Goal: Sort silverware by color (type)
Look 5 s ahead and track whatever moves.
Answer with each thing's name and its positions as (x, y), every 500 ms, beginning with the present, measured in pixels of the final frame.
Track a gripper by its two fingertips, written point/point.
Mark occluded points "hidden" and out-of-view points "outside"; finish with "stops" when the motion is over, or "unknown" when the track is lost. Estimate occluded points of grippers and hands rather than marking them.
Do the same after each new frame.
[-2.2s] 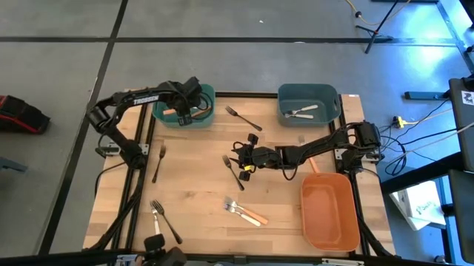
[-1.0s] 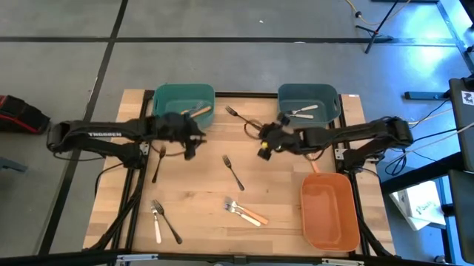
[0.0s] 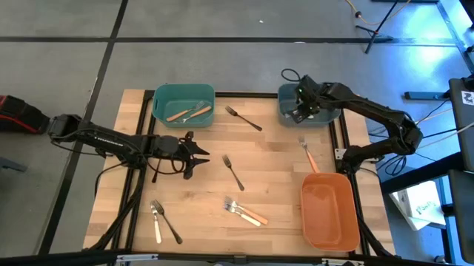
robot's left gripper: (210, 155)/(210, 160) (210, 155)/(210, 160) (211, 157)/(211, 162) (213, 155)/(213, 160) (213, 156)/(212, 162) (211, 169)/(210, 175) (213, 177)/(212, 183) (211, 186)/(210, 192) (207, 196)/(205, 202) stops
robot's right gripper: (302, 111)/(308, 108) (302, 112)/(307, 109) (300, 110)/(305, 106) (303, 106)/(308, 103) (286, 116)/(290, 111) (259, 151)/(260, 145) (250, 195)/(249, 188) (246, 224)/(244, 217) (246, 224)/(245, 217) (246, 221)/(245, 214) (247, 220)/(247, 213)

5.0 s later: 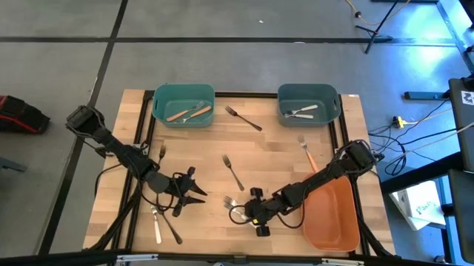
white-handled fork: (242, 215) (242, 215) (242, 215) (243, 219) (248, 212) (262, 188) (284, 134) (299, 112) stops
robot's right gripper: (247, 220)/(247, 213) (244, 220)/(245, 213) (246, 224)/(247, 217) (247, 220)/(247, 219) (246, 221)/(246, 220) (264, 184)/(264, 183) (288, 137)/(288, 136) (299, 112)/(300, 111) (301, 113)/(302, 112) (300, 110)/(305, 107) (282, 121)/(289, 112)

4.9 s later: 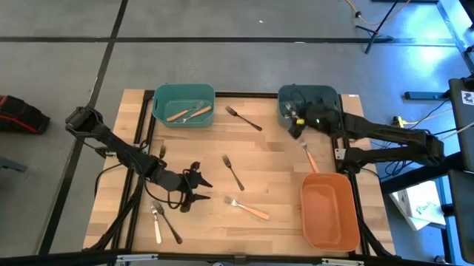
robot's left gripper: (213, 188)/(211, 198) (199, 193)/(199, 203) (165, 211)/(169, 219) (148, 219)/(155, 225) (148, 219)/(156, 224) (150, 219)/(158, 224) (150, 217)/(158, 222) (155, 217)/(162, 223) (152, 222)/(160, 227) (153, 224)/(159, 230) (152, 221)/(155, 224)
robot's right gripper: (288, 115)/(295, 107) (266, 152)/(269, 141) (258, 176)/(260, 165) stops

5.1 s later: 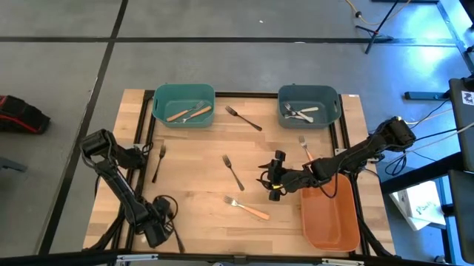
white-handled fork: hidden (163, 217) (167, 197) (185, 196) (204, 195) (212, 194) (217, 192) (221, 189) hidden hidden hidden
robot's left gripper: (152, 220)/(155, 222) (151, 208)/(153, 209) (161, 194)/(163, 196) (193, 189)/(194, 192) (209, 187)/(210, 190) (213, 192)/(214, 194) (213, 192)/(214, 196) (211, 201)/(213, 208) stops
robot's right gripper: (257, 178)/(258, 168) (257, 178)/(258, 168) (256, 178)/(258, 168) (244, 185)/(245, 174) (222, 201)/(222, 188) (212, 194)/(212, 184) (212, 190)/(212, 190) (224, 172)/(224, 172) (264, 130)/(264, 130) (287, 107)/(287, 107) (298, 105)/(298, 105)

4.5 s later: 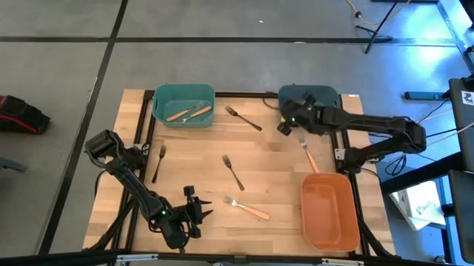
robot's left gripper: (212, 203)/(213, 210) (212, 203)/(213, 210) (213, 202)/(214, 208) (211, 205)/(212, 211) (200, 200)/(201, 207) (196, 199)/(198, 205) (194, 199)/(196, 206) (197, 189)/(199, 195) (201, 166)/(203, 172) (185, 129)/(189, 134) (177, 112)/(182, 116)
robot's right gripper: (287, 107)/(287, 107) (298, 105)/(298, 105) (298, 107)/(302, 104) (269, 122)/(274, 115) (243, 156)/(247, 148) (230, 174)/(233, 166) (228, 170)/(232, 163) (234, 173)/(238, 166) (244, 173)/(248, 165) (248, 180)/(250, 172) (238, 181)/(241, 173)

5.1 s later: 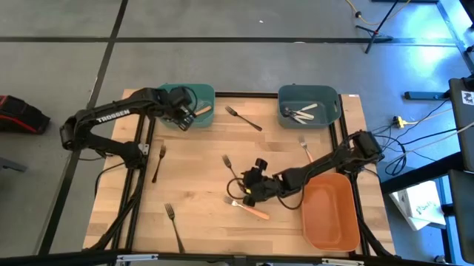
dark metal fork: (233, 172) (233, 172) (233, 172) (233, 172) (233, 172) (233, 172) (233, 172) (234, 172) (237, 175) (249, 182) (278, 193)
robot's left gripper: (176, 111)/(181, 115) (174, 108)/(179, 111) (175, 109)/(180, 113) (186, 117)/(190, 122) (205, 160)/(206, 166) (207, 162)/(209, 168) (209, 168)/(210, 174) stops
robot's right gripper: (238, 182)/(241, 174) (229, 183)/(232, 174) (226, 190)/(229, 181) (233, 193)/(236, 185) (235, 196)/(238, 186) (232, 174)/(236, 167) (229, 173)/(234, 166) (231, 173)/(235, 169) (234, 173)/(234, 172) (244, 181)/(245, 181) (279, 198)/(279, 197)

